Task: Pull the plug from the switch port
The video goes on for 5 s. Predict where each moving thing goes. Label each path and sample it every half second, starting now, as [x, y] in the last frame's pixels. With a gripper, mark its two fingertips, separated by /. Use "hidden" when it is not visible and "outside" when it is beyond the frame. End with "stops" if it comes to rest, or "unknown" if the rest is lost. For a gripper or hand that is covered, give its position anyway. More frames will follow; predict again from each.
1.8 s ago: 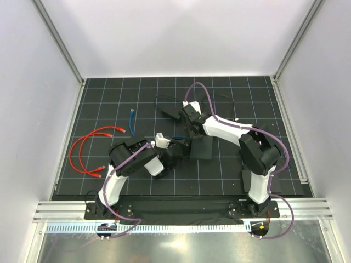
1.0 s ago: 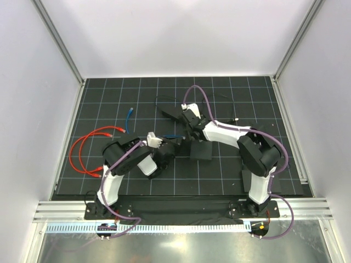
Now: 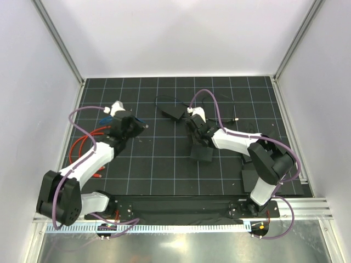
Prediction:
blue ethernet cable: [118, 121] [99, 131] [96, 140] [94, 147] stops
small black network switch: [202, 146] [202, 146] [202, 146] [202, 146] [202, 145] [199, 144] [188, 143] [179, 142] stops
robot's left gripper: [144, 125]/[144, 124] [118, 140]/[119, 139] [106, 148]/[111, 140] [125, 138]/[130, 133] [159, 126]/[166, 123] [179, 127]/[184, 126] [176, 131]/[182, 131] [178, 130]/[181, 130] [182, 131]/[185, 131] [178, 134]/[181, 134] [178, 134]/[180, 133]
robot's right gripper: [193, 139]/[204, 136] [192, 139]/[203, 136] [191, 139]/[203, 136] [194, 137]/[206, 136] [207, 151]/[220, 151] [201, 150]/[214, 150] [184, 146]/[196, 144] [188, 136]/[200, 138] [194, 130]/[200, 135] [192, 130]/[195, 135] [190, 131]/[191, 135]

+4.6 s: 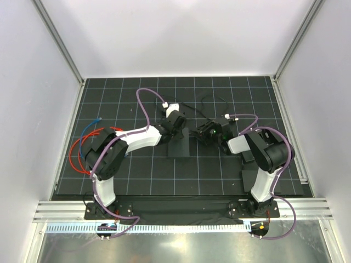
robot's left gripper: [178, 134]/[180, 134] [178, 134]/[181, 133] [179, 132]/[179, 132] [177, 132]/[177, 132] [180, 131]/[180, 131] [179, 131]/[179, 131] [176, 129]/[176, 129] [175, 130]/[175, 130] [184, 127]/[190, 128] [184, 126]/[193, 128] [185, 124]/[194, 127]

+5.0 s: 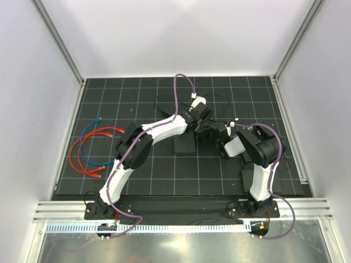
small black network switch: [185, 140] [184, 140] [181, 142] [175, 146] stops
black power adapter with long cord: [189, 110] [189, 110] [189, 110] [189, 110] [187, 107] [185, 107] [185, 107] [185, 107] [182, 107] [178, 108] [177, 109]
robot's left gripper: [185, 124]/[194, 127] [185, 124]/[193, 126] [179, 122]/[187, 124] [171, 130]/[181, 132] [165, 126]/[177, 126] [162, 124]/[174, 124] [162, 124]/[174, 124] [162, 124]/[174, 124] [155, 126]/[168, 125] [145, 127]/[157, 122] [145, 127]/[157, 122]
robot's right gripper: [196, 128]/[196, 130] [196, 128]/[196, 130] [198, 128]/[199, 130] [202, 128]/[203, 129] [201, 110]/[202, 111] [200, 109]/[202, 110] [200, 112]/[203, 112] [200, 111]/[201, 111] [187, 102]/[188, 102] [167, 96]/[167, 96] [169, 100]/[170, 99]

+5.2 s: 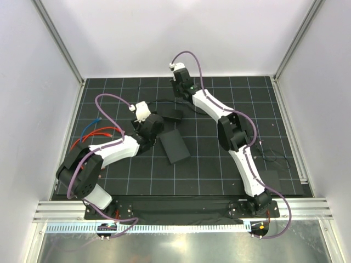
small black network switch: [175, 146] [175, 146] [175, 146] [175, 146] [175, 146] [175, 146] [172, 144] [169, 141] [165, 141] [160, 143] [155, 143]
robot's left gripper: [145, 127]/[157, 122] [145, 127]/[157, 122] [145, 127]/[157, 122] [149, 126]/[160, 123] [160, 121]/[167, 121] [160, 124]/[165, 124] [163, 129]/[167, 128] [157, 130]/[160, 129] [151, 139]/[153, 138] [144, 142]/[149, 139] [142, 136]/[149, 132]
robot's right gripper: [177, 92]/[178, 91] [201, 96]/[202, 95] [212, 108]/[214, 108] [200, 115]/[209, 112] [201, 138]/[209, 138] [190, 165]/[191, 165] [184, 157]/[185, 157] [183, 153]/[184, 153] [185, 145]/[186, 145] [177, 143]/[178, 143] [178, 139]/[180, 138]

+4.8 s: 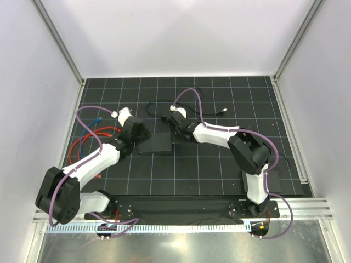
robot's left gripper: [140, 136]/[148, 132] [161, 129]/[169, 127] [202, 124]/[209, 125] [208, 131]/[214, 133] [208, 131]/[214, 133] [208, 131]/[214, 134] [219, 136]/[225, 138] [234, 153]/[241, 156] [230, 153]/[236, 155] [221, 146]/[227, 148] [219, 144]/[224, 146]
robot's right gripper: [173, 140]/[175, 140] [210, 128]/[220, 129] [243, 145]/[257, 150] [240, 155]/[253, 160] [253, 155]/[263, 164] [262, 169]/[268, 182] [256, 164]/[262, 176] [258, 153]/[266, 164] [242, 156]/[251, 162] [240, 164]/[247, 168] [241, 165]/[247, 167]

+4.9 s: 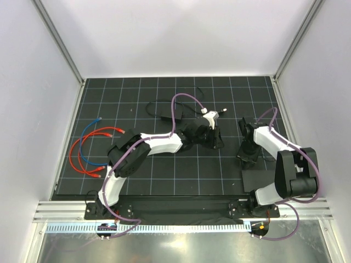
large black network switch: [261, 181] [261, 181] [256, 172] [250, 164] stops
small black wall-plug adapter: [250, 153] [250, 153] [252, 150] [254, 145] stops
robot's left gripper: [218, 144]/[224, 146] [220, 144]/[226, 145] [221, 145]/[226, 146] [221, 145]/[227, 147] [226, 147]/[232, 149] [223, 150]/[229, 152] [227, 151]/[232, 152] stops
robot's right gripper: [241, 165]/[248, 168] [241, 164]/[244, 165] [242, 153]/[243, 153] [239, 145]/[239, 145] [235, 142]/[239, 144] [235, 143]/[242, 146] [235, 143]/[241, 145] [235, 145]/[238, 146] stops

